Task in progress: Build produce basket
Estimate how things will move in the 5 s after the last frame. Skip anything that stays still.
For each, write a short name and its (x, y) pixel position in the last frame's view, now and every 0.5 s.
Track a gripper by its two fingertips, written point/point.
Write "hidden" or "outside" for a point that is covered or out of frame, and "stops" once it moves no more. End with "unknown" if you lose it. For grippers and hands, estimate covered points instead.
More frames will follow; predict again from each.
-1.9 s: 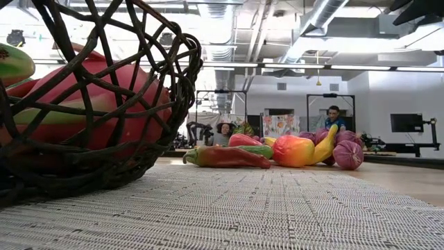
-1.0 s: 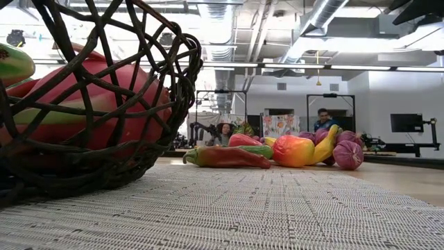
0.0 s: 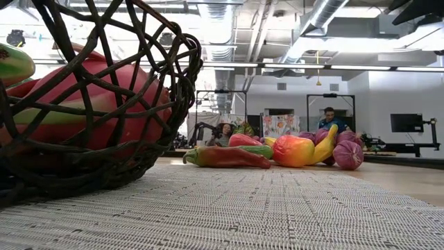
robot's left gripper: outside (3, 9)/outside (7, 13)/outside outside outside outside (255, 71)/(274, 65) (267, 114)/(291, 117) (244, 125)/(258, 136) (243, 143)/(251, 152) (243, 144)/(250, 151)

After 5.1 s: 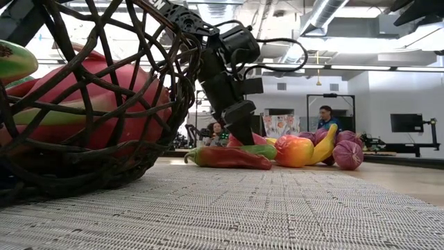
red bell pepper: (247, 144) (188, 106) (129, 68) (69, 29) (67, 51) (64, 73) hidden hidden hidden hidden hidden
robot's left gripper: (243, 144)/(251, 150) (250, 91)/(258, 91) (166, 21)/(162, 6) (88, 32)/(80, 24) (79, 71)/(73, 72) (76, 73)/(65, 75) (146, 22)/(155, 21) (230, 50)/(251, 50) (244, 68)/(260, 64) (247, 65)/(262, 59) (252, 63)/(266, 55)

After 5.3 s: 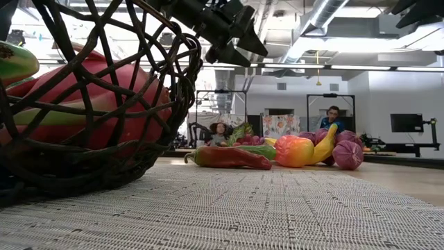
red-yellow mango: (294, 151) (294, 151) (294, 151) (294, 151) (294, 151) (294, 151) (291, 151) (274, 151) stops
green cucumber: (252, 153) (252, 153) (252, 153) (252, 153) (252, 153) (252, 153) (251, 153) (246, 153) (244, 153) stops
robot's left gripper: (251, 63)/(266, 54) (252, 63)/(267, 53) (250, 63)/(264, 52) (250, 101)/(267, 98) (247, 122)/(266, 122) (253, 129)/(271, 129) (283, 124)/(298, 126) (287, 144)/(301, 146) (288, 145)/(307, 145) (292, 144)/(311, 142) (292, 143)/(310, 140)
robot's right gripper: (391, 14)/(396, 28) (383, 4)/(387, 19) outside/(376, 17) (376, 7)/(368, 31) (378, 10)/(369, 34) (378, 15)/(370, 37) (379, 24)/(371, 45) (380, 32)/(374, 53) (378, 21)/(372, 45) outside/(360, 7) (356, 31)/(355, 49)

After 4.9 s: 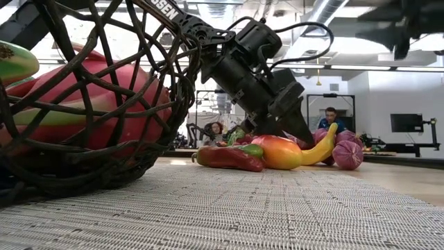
red-yellow mango: (277, 152) (277, 152) (276, 152) (274, 152) (274, 152) (275, 152) (275, 152) (270, 152) (265, 152) (261, 150) (265, 133)
long red chili pepper: (228, 158) (228, 158) (222, 158) (215, 158) (214, 158) (214, 158) (214, 158) (203, 159) (190, 159) (186, 158) (185, 159)
green cucumber: (243, 153) (243, 153) (238, 152) (233, 152) (231, 153) (231, 153) (231, 153) (225, 153) (217, 154) (212, 154) (212, 154)
robot's left gripper: (292, 145)/(311, 141) (258, 124)/(281, 124) (251, 144)/(282, 145) (255, 150)/(284, 149) (274, 143)/(288, 142) (296, 111)/(312, 115) (290, 108)/(282, 123) (289, 123)/(275, 135) (286, 143)/(271, 159) (277, 146)/(267, 156) (285, 133)/(278, 143)
robot's right gripper: (357, 17)/(356, 35) (355, 45)/(354, 62) (356, 46)/(354, 63) (356, 49)/(355, 66) (357, 49)/(355, 66) (357, 57)/(356, 73) stops

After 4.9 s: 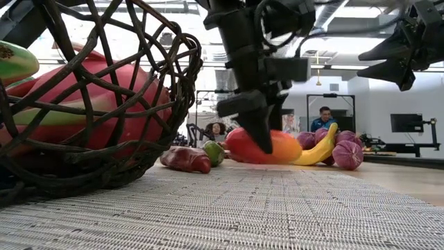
red-yellow mango: (264, 147) (268, 78) (215, 69) (162, 60) (121, 55) (130, 69) (137, 80) stops
green cucumber: (212, 154) (212, 154) (212, 154) (212, 154) (212, 154) (212, 154) (212, 154) (212, 154) (212, 154) (212, 154) (222, 155)
robot's left gripper: (280, 140)/(271, 151) (283, 76)/(278, 80) (207, 34)/(191, 22) (153, 28)/(119, 20) (159, 59)/(121, 64) (185, 37)/(144, 40) (231, 49)/(210, 42) (228, 124)/(201, 123) (215, 132)/(184, 128) (207, 145)/(175, 138) (209, 145)/(179, 139)
robot's right gripper: (358, 59)/(357, 75) (357, 59)/(357, 75) (359, 67)/(359, 82) (359, 69)/(359, 83) (359, 68)/(359, 83) (359, 68)/(359, 83) (360, 70)/(360, 84) stops

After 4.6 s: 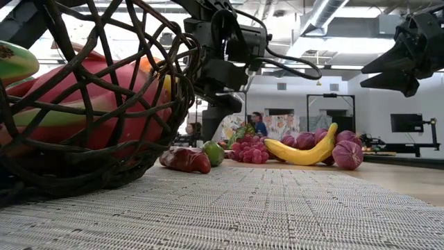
red-yellow mango: (137, 80) (137, 80) (137, 80) (137, 80) (139, 81) (144, 83) (142, 83) (150, 82) stops
long red chili pepper: (185, 160) (185, 160) (185, 160) (185, 160) (188, 160) (196, 159) (199, 158) (230, 142) (249, 102) (310, 162) (317, 164)
green cucumber: (212, 154) (224, 155) (231, 155) (229, 154) (229, 154) (229, 154) (229, 154) (240, 155) stops
dark wicker basket: (90, 104) (90, 104) (90, 104) (90, 104) (92, 102) (96, 95) (95, 97) (92, 101) stops
robot's left gripper: (206, 145)/(174, 138) (208, 145)/(181, 139) (216, 141)/(198, 140) (184, 142)/(161, 133) (199, 156)/(176, 152) (202, 155)/(182, 154) (195, 154)/(189, 154) (216, 136)/(211, 136) (224, 78)/(221, 77) outside (283, 71)/(274, 68)

